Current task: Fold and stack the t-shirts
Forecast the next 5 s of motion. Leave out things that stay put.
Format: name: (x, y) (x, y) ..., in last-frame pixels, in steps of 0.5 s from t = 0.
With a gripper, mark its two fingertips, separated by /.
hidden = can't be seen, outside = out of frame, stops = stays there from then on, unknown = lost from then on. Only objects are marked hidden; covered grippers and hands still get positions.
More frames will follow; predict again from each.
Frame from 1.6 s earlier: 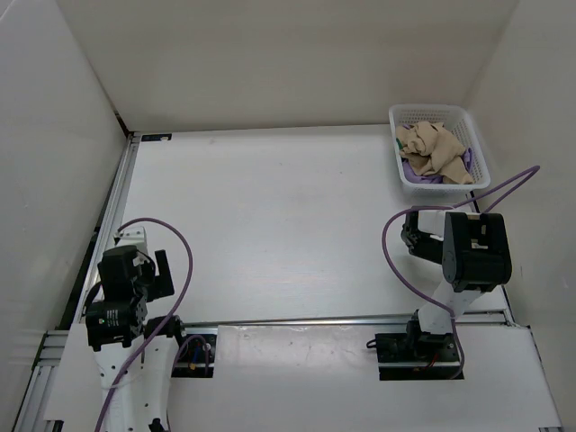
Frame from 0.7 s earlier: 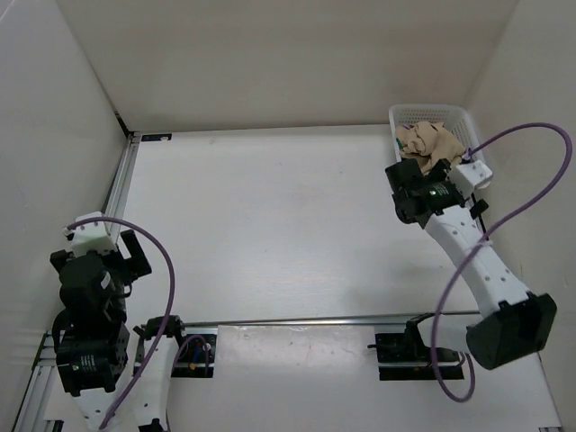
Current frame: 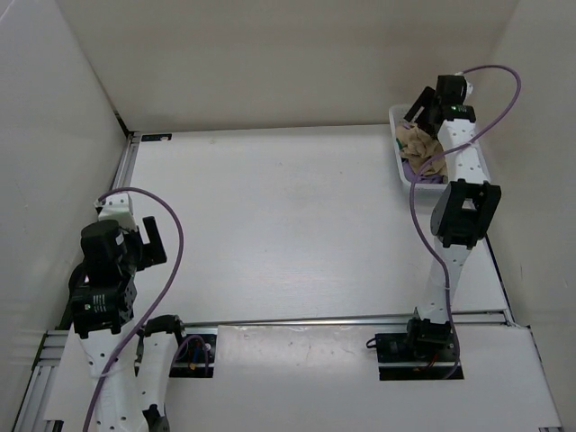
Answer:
tan t-shirt: (434, 150) (433, 151) (433, 151) (411, 142) (388, 133) (342, 158) (274, 232) (274, 232) (275, 233) (275, 229) (263, 213)
robot's left gripper: (119, 249)/(155, 242) (121, 250)/(157, 242) (124, 249)/(160, 242) (124, 250)/(159, 242) (124, 248)/(160, 241) (124, 247)/(161, 241) (129, 240)/(164, 234) (132, 251)/(167, 245) stops
robot's right gripper: (410, 119)/(431, 133) (424, 145)/(426, 146) (425, 145)/(447, 157) (432, 155)/(432, 155) (465, 86)/(465, 86) (334, 118)/(338, 118) (298, 205)/(328, 205) (291, 267)/(307, 264) (309, 263)/(313, 264) (294, 202)/(294, 202) (264, 171)/(264, 171)

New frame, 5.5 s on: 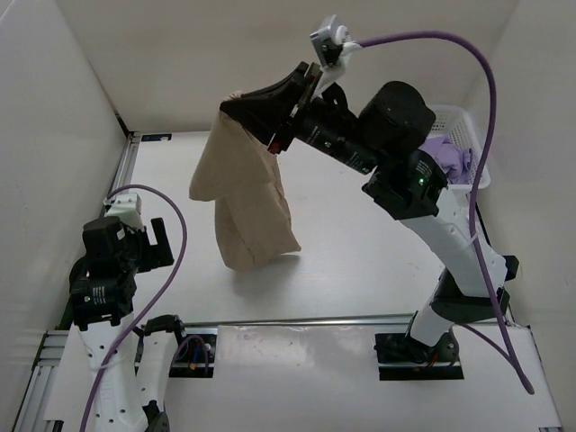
tan t-shirt: (245, 192) (264, 227) (277, 251) (277, 251) (278, 251) (284, 217) (293, 158) (288, 201) (289, 206) (291, 212) (292, 215)
robot's left gripper: (132, 251)/(167, 245) (130, 245)/(164, 239) (187, 245)/(213, 246) (213, 282)/(233, 289) (224, 285)/(234, 288) (215, 259)/(215, 259) (150, 113)/(150, 113) (187, 254)/(204, 258) (183, 255)/(201, 257) (188, 252)/(203, 251) (189, 247)/(203, 246)
robot's right gripper: (223, 97)/(223, 97) (301, 109)/(301, 109) (372, 225)/(372, 225) (369, 232)/(369, 232) (370, 233)/(370, 233) (379, 211)/(379, 211) (414, 84)/(414, 84) (375, 238)/(375, 238) (380, 238)/(387, 243) (386, 251)/(402, 261) (385, 261)/(401, 271)

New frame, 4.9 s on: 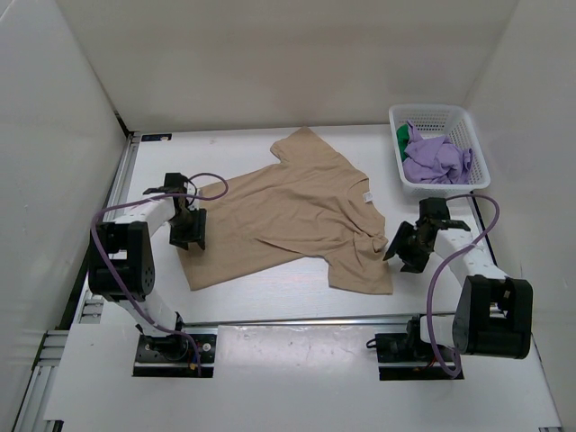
tan t-shirt: (292, 215) (292, 215) (292, 215) (292, 215) (292, 215) (292, 215) (292, 215) (291, 215) (291, 215) (291, 215) (288, 204)
robot's left gripper: (189, 248)/(204, 247) (193, 248)/(198, 248) (184, 250)/(195, 248) (188, 250)/(198, 249) (187, 248)/(199, 247) (189, 252)/(197, 252) (190, 248)/(198, 248) (195, 253)/(195, 253) (194, 243)/(194, 243) (188, 240)/(188, 240) (134, 76)/(134, 76)
robot's right gripper: (385, 259)/(401, 268) (385, 265)/(401, 274) (385, 265)/(401, 275) (385, 265)/(401, 274) (385, 265)/(401, 274) (385, 265)/(401, 274) (385, 265)/(401, 274) (386, 265)/(401, 274) (378, 269)/(395, 279) (374, 270)/(374, 270) (415, 57)/(415, 57)

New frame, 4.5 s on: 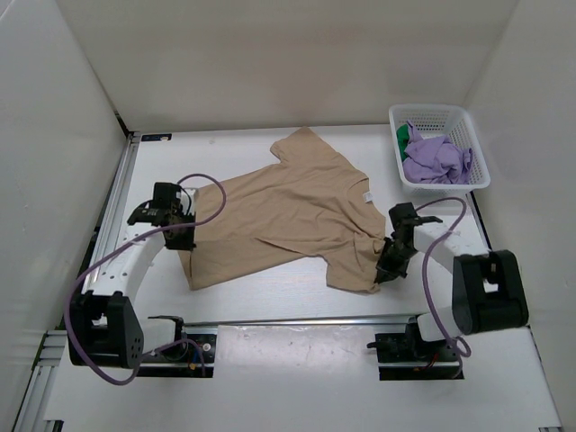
tan t-shirt: (291, 215) (288, 204) (286, 193) (279, 227) (269, 192) (272, 132) (278, 174) (274, 219) (268, 218) (268, 214) (268, 212)
robot's left gripper: (191, 247)/(191, 247) (138, 83)/(138, 83) (161, 176)/(161, 176) (171, 276)/(171, 276) (160, 190)/(160, 190) (116, 64)/(116, 64) (163, 209)/(163, 209) (170, 271)/(170, 271) (160, 247)/(160, 247) stops
robot's right gripper: (377, 280)/(377, 280) (407, 61)/(407, 61) (381, 190)/(381, 190) (372, 285)/(372, 285) (353, 157)/(353, 157) (407, 39)/(407, 39) (375, 219)/(375, 219) (366, 268)/(366, 268) (353, 209)/(353, 209) (350, 196)/(350, 196) (352, 194)/(352, 194)

